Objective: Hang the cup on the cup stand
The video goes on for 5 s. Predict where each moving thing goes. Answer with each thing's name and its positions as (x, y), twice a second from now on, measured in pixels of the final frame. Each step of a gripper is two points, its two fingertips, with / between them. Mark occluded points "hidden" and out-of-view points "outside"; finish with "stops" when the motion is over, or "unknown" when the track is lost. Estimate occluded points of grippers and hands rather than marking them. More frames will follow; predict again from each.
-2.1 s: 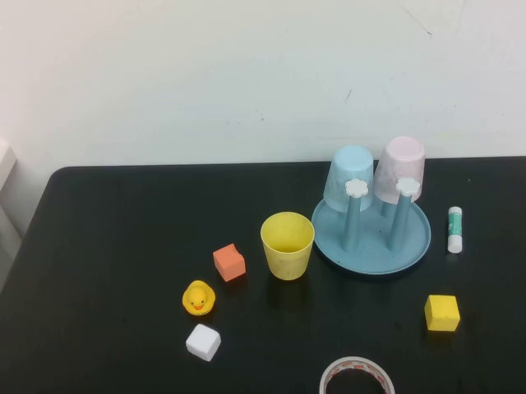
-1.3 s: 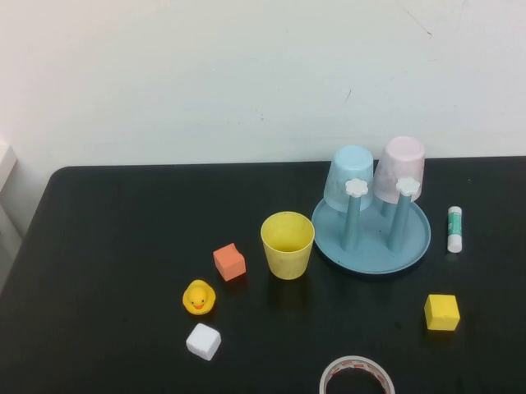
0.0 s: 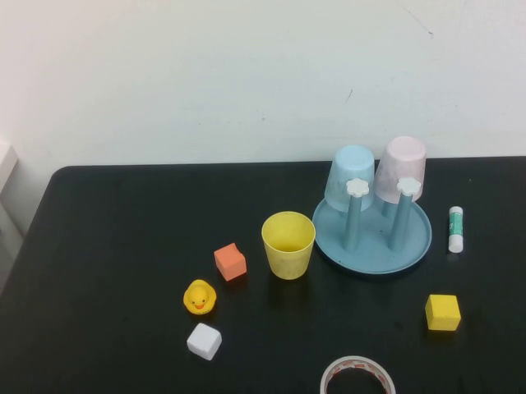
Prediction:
robot's right gripper: outside outside outside (465, 232)/(465, 232) (298, 239)/(318, 227) (300, 225)/(321, 211) (297, 223)/(312, 213) (291, 209)/(311, 195) (284, 235)/(301, 217) (282, 237)/(299, 220) (272, 206)/(288, 187)

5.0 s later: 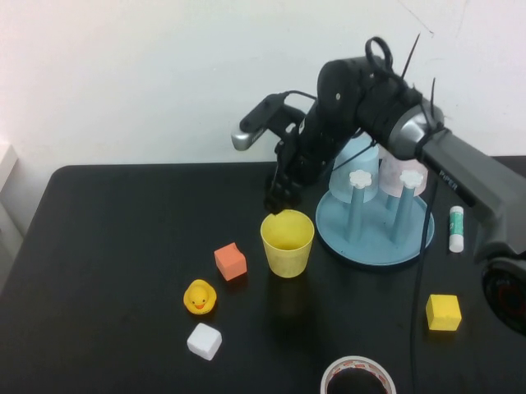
yellow cup: (288, 242) (286, 247) (247, 233) (95, 177) (2, 231) (1, 256) hidden hidden (1, 304) hidden hidden
robot's right gripper: (272, 206)/(288, 187) (282, 235)/(293, 217) (273, 209)/(274, 208) (115, 129)/(116, 128) outside outside outside outside outside outside (5, 223)/(6, 219)

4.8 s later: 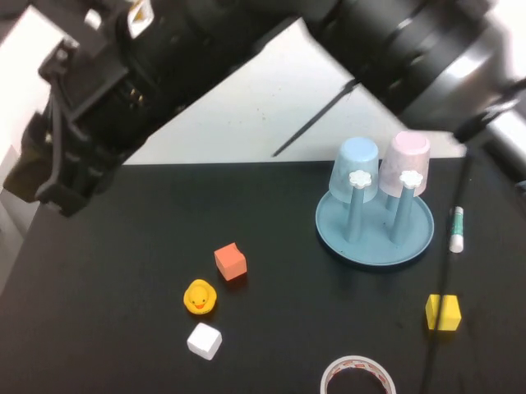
yellow cup: hidden hidden hidden hidden (56, 138) (154, 110) (299, 120) (343, 146) (363, 140) (367, 165) (363, 164)
robot's left gripper: outside outside outside outside outside/(55, 85) (165, 13)/(216, 51) (326, 40)/(373, 71) (373, 94)/(411, 116) (394, 85)/(430, 105) (410, 112)/(443, 133) (400, 110)/(434, 130)
robot's right gripper: (19, 180)/(34, 152) outside (5, 271)/(5, 271) (229, 82)/(229, 82) outside outside outside outside stops

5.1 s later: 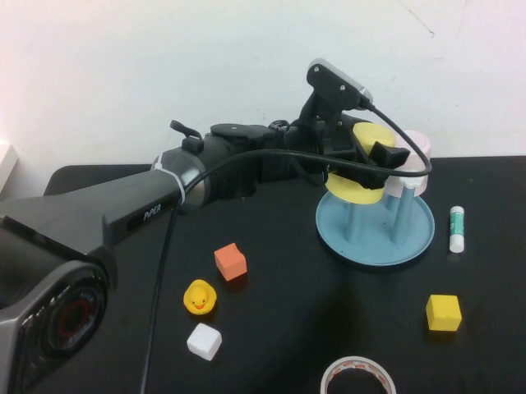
yellow cup: (362, 164) (364, 149) (368, 166) (359, 192) (366, 200) stops
robot's left gripper: (395, 109)/(429, 128) (393, 95)/(428, 111) (400, 116)/(434, 129) (400, 121)/(437, 132) (406, 23)/(412, 26) outside outside (64, 145)/(65, 145) (37, 229)/(38, 230) outside (2, 377)/(3, 377)

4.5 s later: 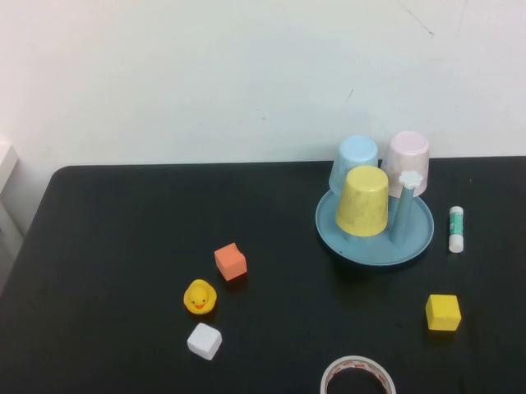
robot's left gripper: outside (2, 377)/(3, 377) outside outside outside stops

